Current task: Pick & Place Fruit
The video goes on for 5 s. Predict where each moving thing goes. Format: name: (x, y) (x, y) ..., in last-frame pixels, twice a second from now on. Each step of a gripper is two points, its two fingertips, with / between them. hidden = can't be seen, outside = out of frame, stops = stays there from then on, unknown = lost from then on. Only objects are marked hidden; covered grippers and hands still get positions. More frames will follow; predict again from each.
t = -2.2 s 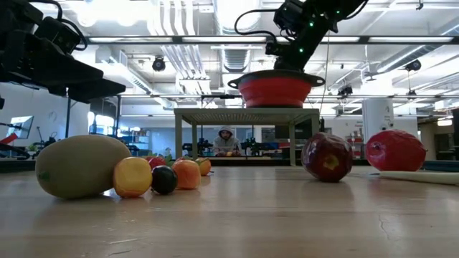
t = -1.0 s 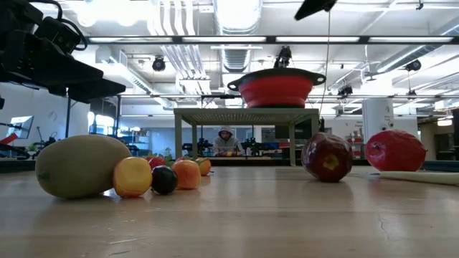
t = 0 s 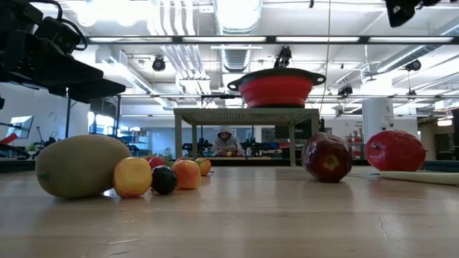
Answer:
robot's left gripper: (122, 97)/(102, 87) (122, 96)/(102, 87) (122, 97)/(101, 88) (125, 91)/(109, 82) (127, 83)/(126, 72) (111, 75)/(123, 73) (109, 91)/(120, 95) (90, 113)/(109, 120) (87, 129)/(91, 139) (79, 141)/(73, 151) (76, 154)/(66, 164)
robot's right gripper: outside (381, 23)/(381, 23) stops

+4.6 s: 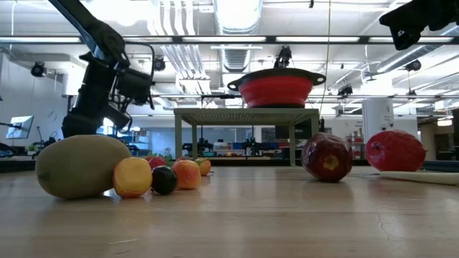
small dark red fruit: hidden hidden hidden hidden hidden hidden (126, 123) (167, 84) (218, 33) hidden hidden
robot's left gripper: (79, 144)/(72, 154) (75, 155)/(64, 165) (74, 157)/(66, 164) (75, 157)/(69, 163) (75, 159)/(72, 162) (76, 158)/(73, 161) (106, 138)/(106, 140) (165, 90)/(167, 88) (229, 29)/(231, 24) (249, 55)/(252, 51) (252, 68)/(255, 65)

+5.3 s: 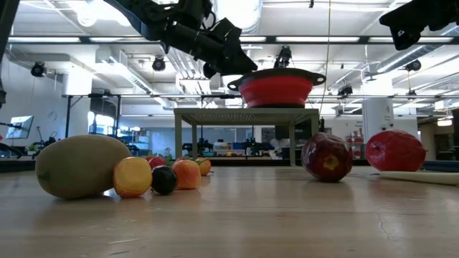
robot's left gripper: (249, 72)/(255, 68) (242, 56)/(248, 50) (207, 49)/(208, 42) (156, 80)/(157, 75) (143, 98)/(143, 96) (143, 102)/(143, 101) (151, 100)/(152, 99) (142, 118)/(144, 119) (150, 136)/(150, 138) (148, 146)/(148, 148) (151, 153)/(153, 154)

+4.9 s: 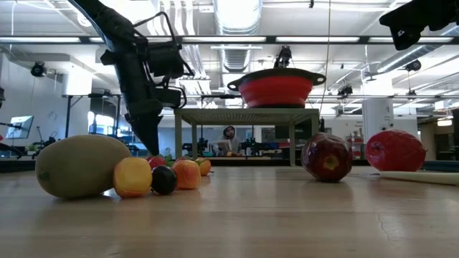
robot's left gripper: (151, 152)/(153, 154) (149, 142)/(150, 143) (147, 148)/(149, 151) (119, 127)/(121, 127) (86, 133)/(88, 134) (85, 143)/(91, 146) (90, 159)/(95, 164) (88, 162)/(92, 167) (87, 162)/(90, 166) (82, 161)/(85, 165) (106, 139)/(108, 141)

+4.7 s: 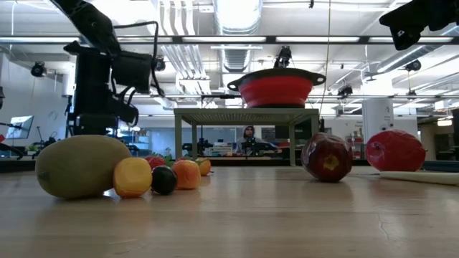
small red berry: hidden (158, 112) (196, 84) (243, 50) (252, 57) (252, 70) hidden hidden hidden hidden hidden
robot's left gripper: (85, 154)/(87, 158) (140, 125)/(144, 123) (221, 49)/(225, 41) (250, 41)/(254, 34) (255, 61)/(262, 58) (250, 71)/(258, 68) (249, 67)/(259, 64) (239, 48)/(247, 44) (213, 40)/(214, 33) (168, 50)/(164, 40) (126, 72)/(116, 67)

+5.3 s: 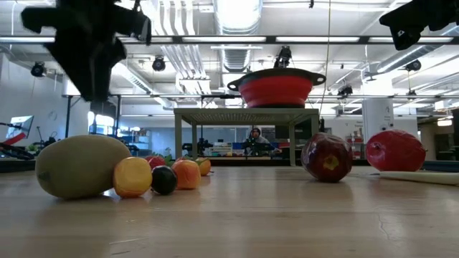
red strawberry: hidden hidden hidden hidden hidden hidden hidden (164, 109) (242, 13) hidden hidden
robot's left gripper: (107, 97)/(94, 98) (96, 126)/(78, 134) (104, 139)/(77, 148) (98, 149)/(68, 158) (101, 160)/(73, 170) (97, 161)/(78, 168) (98, 161)/(79, 168) (167, 110)/(156, 120) outside/(249, 3) (240, 16)/(246, 12) (251, 43)/(259, 42)

